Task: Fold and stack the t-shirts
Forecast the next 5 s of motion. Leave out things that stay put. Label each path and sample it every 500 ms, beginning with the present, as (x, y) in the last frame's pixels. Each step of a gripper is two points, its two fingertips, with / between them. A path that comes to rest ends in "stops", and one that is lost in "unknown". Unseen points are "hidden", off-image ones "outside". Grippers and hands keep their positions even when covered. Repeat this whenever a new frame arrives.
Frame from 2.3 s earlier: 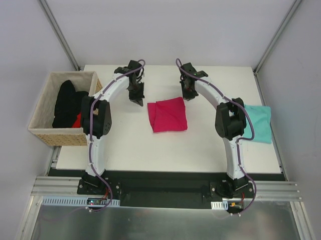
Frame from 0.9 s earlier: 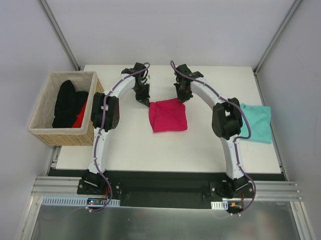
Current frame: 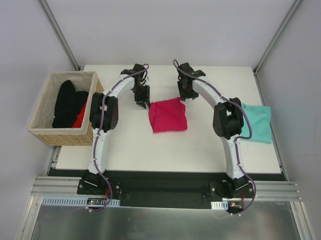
robot's left gripper: (147, 107)/(150, 107) (144, 95)/(148, 94) (148, 102)/(151, 101) (150, 100)/(153, 100) (153, 99)/(156, 99) (156, 102)/(159, 101) stops
robot's right gripper: (185, 100)/(193, 99) (191, 90)/(197, 89) (186, 91)/(193, 90) (183, 94)/(188, 93) (180, 94)/(186, 93) (180, 94)/(186, 93) (180, 94)/(185, 93) (178, 96)/(185, 95) (178, 97)/(182, 96) (177, 99)/(181, 98) (178, 99)/(179, 99)

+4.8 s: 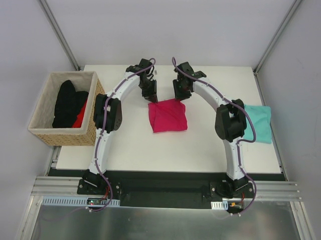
robot's left gripper: (156, 102)/(158, 102) (156, 102)/(157, 102) (156, 102)/(156, 102) (155, 97)/(155, 97) (153, 98)/(154, 98) (153, 97)/(153, 97) (152, 98)/(153, 98) (154, 101)/(155, 101) (151, 101)/(152, 101) (149, 100)/(149, 100) (146, 99)/(147, 99)
robot's right gripper: (176, 100)/(180, 100) (179, 99)/(179, 99) (180, 99)/(180, 99) (182, 98)/(182, 98) (183, 93)/(183, 93) (183, 93)/(183, 93) (182, 92)/(182, 92) (180, 93)/(180, 93) (179, 93)/(179, 93) (177, 94)/(177, 94) (175, 93)/(175, 93)

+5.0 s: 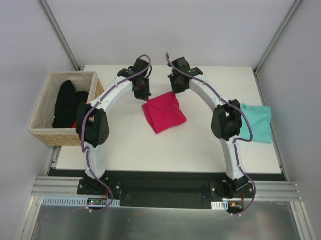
robot's left gripper: (146, 99)/(147, 99) (141, 100)/(148, 99) (143, 102)/(147, 101) (136, 92)/(140, 92) (129, 97)/(136, 97) (128, 95)/(134, 95) stops
robot's right gripper: (175, 93)/(175, 93) (172, 95)/(179, 93) (181, 94)/(185, 93) (197, 75)/(207, 73) (196, 86)/(206, 85) (189, 105)/(189, 105) (185, 112)/(185, 112) (185, 113)/(185, 113) (187, 121)/(187, 121) (188, 120)/(188, 120) (186, 114)/(186, 114)

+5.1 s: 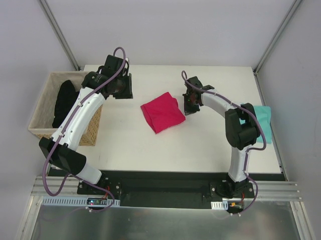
robot's left gripper: (128, 96)/(132, 96) (127, 97)/(132, 97) (127, 97)/(131, 97) (126, 97)/(131, 97) (126, 97)/(130, 97) (126, 97)/(130, 97) (129, 97)/(133, 97) (135, 95)/(135, 95) (140, 95)/(141, 95) (144, 100)/(144, 100) (147, 98)/(147, 98)
robot's right gripper: (186, 114)/(186, 114) (186, 115)/(186, 115) (182, 118)/(182, 118) (177, 125)/(177, 125) (170, 129)/(170, 129) (176, 124)/(179, 123) (177, 100)/(177, 100) (175, 104)/(175, 104) (173, 99)/(173, 99) (173, 103)/(173, 103) (173, 103)/(173, 103)

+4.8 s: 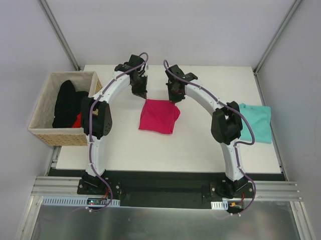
robot's left gripper: (146, 97)/(147, 97) (147, 98)/(147, 98) (146, 99)/(147, 99) (146, 100)/(146, 99) (141, 109)/(141, 109) (140, 120)/(143, 120) (138, 123)/(141, 123) stops
robot's right gripper: (173, 103)/(173, 103) (173, 103)/(173, 103) (174, 102)/(176, 102) (174, 104)/(176, 104) (174, 103)/(177, 103) (173, 99)/(178, 99) stops

